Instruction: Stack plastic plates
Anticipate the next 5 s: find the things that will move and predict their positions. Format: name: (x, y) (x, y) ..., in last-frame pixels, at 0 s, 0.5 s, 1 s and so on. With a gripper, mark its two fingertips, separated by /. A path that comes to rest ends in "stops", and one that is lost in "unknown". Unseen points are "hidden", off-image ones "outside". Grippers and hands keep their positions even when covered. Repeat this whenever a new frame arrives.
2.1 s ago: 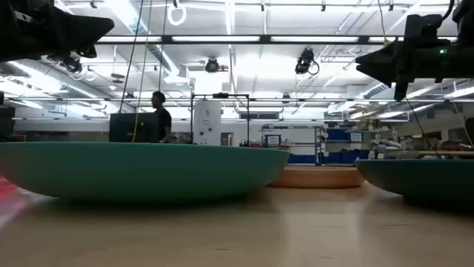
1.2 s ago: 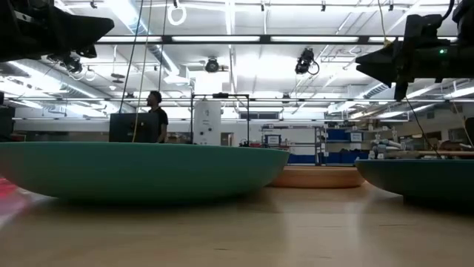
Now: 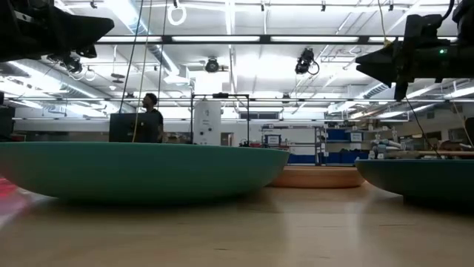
robot's left gripper: (113, 25)/(112, 24) (113, 25)/(112, 24) (111, 14)/(109, 12) (111, 13)/(110, 11) (137, 38)/(136, 37) (159, 62)/(160, 52) (167, 75)/(163, 65) (153, 77)/(136, 64) (156, 80)/(137, 68) (66, 76)/outside (53, 142)/outside
robot's right gripper: (356, 61)/(356, 68) (356, 61)/(356, 68) (356, 59)/(356, 66) (352, 76)/(353, 83) (345, 97)/(345, 103) (338, 98)/(338, 103) (319, 96)/(319, 101) (305, 99)/(305, 102) (300, 87)/(299, 88) (297, 99)/(296, 99) (294, 96)/(294, 97)

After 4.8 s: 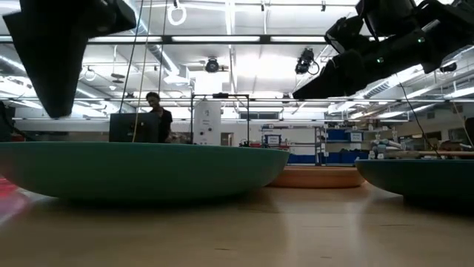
light green plate: (139, 172) (139, 172) (139, 172) (141, 168) (166, 152) (191, 136) (216, 120) (215, 141) (214, 156) (214, 161) (214, 161)
robot's left gripper: (61, 118)/outside (56, 166)/outside (61, 182)/(15, 198) (35, 184)/(30, 185) (84, 93)/(81, 93) (154, 81)/(153, 81) (189, 118)/(187, 119) (188, 151)/(187, 151) (190, 153)/(190, 153) (197, 135)/(191, 139) (240, 113)/(235, 117)
robot's right gripper: (294, 95)/(294, 96) (294, 96)/(294, 97) (294, 95)/(294, 97) (295, 96)/(294, 98) (296, 99)/(296, 101) (298, 105)/(298, 106) (317, 110)/(318, 111) (327, 111)/(327, 115) (335, 108)/(333, 112) (336, 107)/(335, 112) (344, 115)/(343, 120)

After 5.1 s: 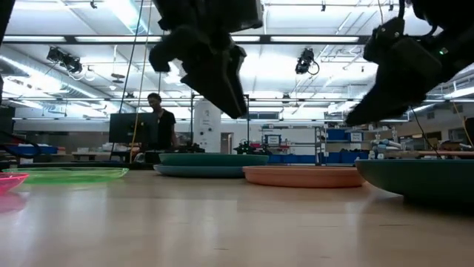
robot's left gripper: (246, 114)/(240, 118) (283, 122)/(278, 128) (345, 89)/(341, 98) (334, 89)/(329, 93) (308, 110)/(292, 120) (345, 93)/(326, 103) (375, 80)/(350, 95) (416, 101)/(396, 119) (406, 128)/(384, 145) (403, 175)/(377, 194) (401, 177)/(374, 196)
robot's right gripper: (350, 121)/(350, 127) (347, 73)/(348, 80) (349, 62)/(351, 70) (346, 59)/(348, 68) (343, 60)/(346, 69) (344, 60)/(347, 68) (345, 54)/(349, 62) stops

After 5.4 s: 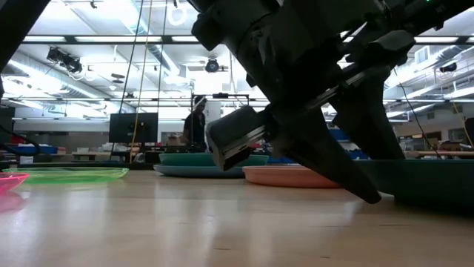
dark green plate: (450, 183) (450, 183) (449, 183) (447, 182) (445, 181) (442, 175) (438, 170) (434, 177) (433, 182) stops
robot's left gripper: (406, 176)/(379, 198) (408, 175)/(381, 196) (404, 175)/(383, 192) (394, 182)/(389, 186) (390, 185)/(387, 187) (386, 178)/(383, 180) (382, 169)/(379, 171) (375, 173)/(369, 178) (376, 133)/(359, 146) (303, 148)/(292, 154) (273, 156)/(263, 159)
robot's right gripper: (342, 53)/(346, 61) (342, 53)/(346, 61) (342, 52)/(346, 60) (342, 52)/(346, 60) (342, 52)/(346, 60) (342, 52)/(346, 60) (342, 52)/(345, 60) (339, 49)/(343, 56) (335, 43)/(339, 50) (329, 39)/(333, 45) (328, 41)/(331, 47)

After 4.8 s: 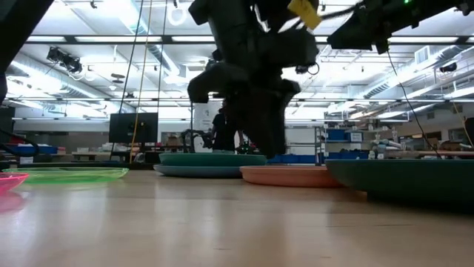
orange plate: (301, 177) (301, 177) (301, 177) (301, 177) (302, 177) (294, 177) (258, 179) stops
robot's left gripper: (282, 153)/(272, 157) (256, 162)/(245, 166) (262, 153)/(253, 158) (262, 158)/(253, 163) (270, 156)/(262, 161) (244, 178)/(232, 183) (204, 183)/(186, 183) (281, 141)/(268, 144) (321, 111)/(313, 114) (353, 102)/(344, 107) (355, 147)/(341, 161)
robot's right gripper: (327, 41)/(331, 47) (328, 41)/(331, 47) (324, 44)/(328, 50) (323, 44)/(326, 52) (324, 50)/(327, 57) (325, 51)/(328, 59) (325, 51)/(328, 59) (324, 50)/(327, 57) (324, 49)/(327, 57) (321, 56)/(325, 64) (328, 61)/(331, 70)

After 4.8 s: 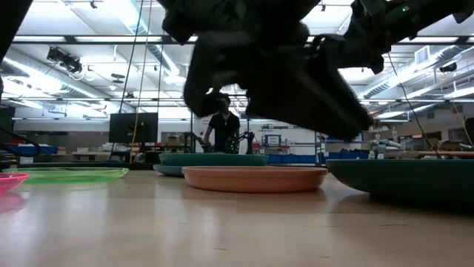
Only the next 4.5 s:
orange plate: (255, 179) (255, 179) (258, 174) (261, 170) (264, 178) (267, 161) (343, 140) (419, 119) hidden hidden
robot's left gripper: (367, 127)/(354, 137) (337, 150)/(326, 163) (284, 163)/(276, 170) (270, 171)/(261, 178) (254, 179)/(247, 186) (253, 166)/(252, 167) (329, 111)/(328, 112) (404, 113)/(403, 113) (411, 124)/(401, 129) (382, 117)/(365, 127)
robot's right gripper: (324, 59)/(327, 67) (334, 62)/(336, 71) (334, 61)/(337, 70) (333, 60)/(336, 69) (332, 58)/(335, 67) (332, 58)/(335, 67) (347, 34)/(348, 45) (352, 26)/(352, 37) stops

